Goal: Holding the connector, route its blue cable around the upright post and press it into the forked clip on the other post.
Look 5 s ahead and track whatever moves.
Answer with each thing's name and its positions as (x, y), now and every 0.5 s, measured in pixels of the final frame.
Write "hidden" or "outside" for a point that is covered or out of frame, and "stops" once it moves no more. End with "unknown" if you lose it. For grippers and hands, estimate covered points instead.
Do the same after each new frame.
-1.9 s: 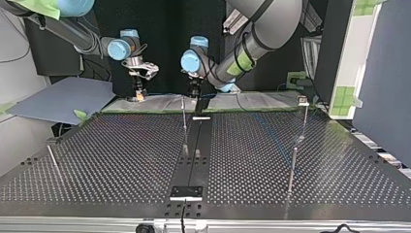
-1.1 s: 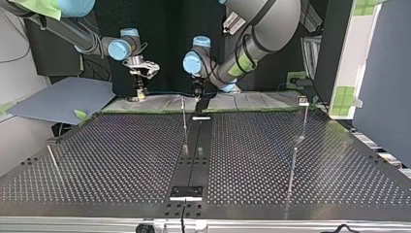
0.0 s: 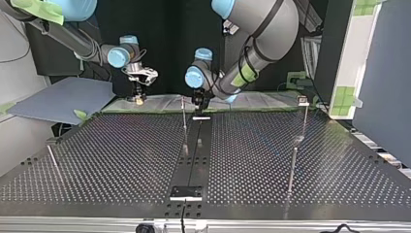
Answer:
robot's left gripper: (197, 108) (195, 119) (195, 119) (197, 117) (199, 110) (196, 93) (191, 93) (191, 93) (193, 93) (195, 95) (199, 93)

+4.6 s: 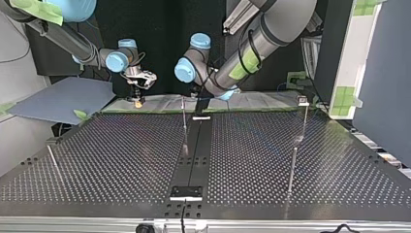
blue cable with connector: (228, 107) (228, 106) (230, 104) (232, 104) (234, 104) (236, 103) (236, 103) stops

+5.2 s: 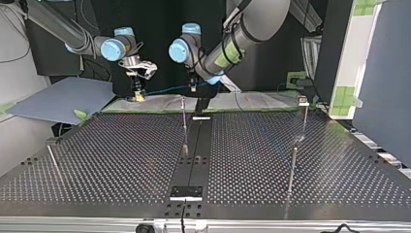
blue cable with connector: (235, 100) (236, 102) (235, 104) (234, 105) (233, 106) (232, 107) (229, 109) (225, 111) (221, 114) (217, 116) (216, 116)
robot's left gripper: (193, 91) (191, 98) (194, 101) (195, 103) (196, 107) (195, 107) (196, 109) (197, 115) stops
robot's right gripper: (141, 97) (141, 96) (141, 96) (142, 96) (142, 98) (141, 99) (138, 101) (133, 103) (130, 105) (125, 112) (121, 114)

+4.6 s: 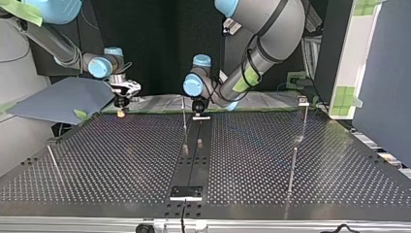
robot's left gripper: (198, 116) (197, 115) (199, 112) (196, 106) (192, 98) (187, 95) (187, 94) (184, 92) (188, 91) (193, 87) (199, 83)

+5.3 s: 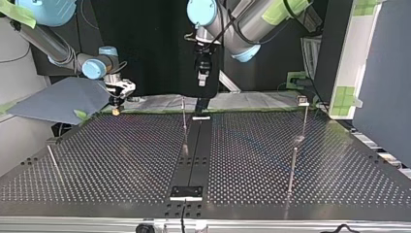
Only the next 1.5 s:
robot's left gripper: (201, 82) (209, 76) (218, 67) (227, 60)

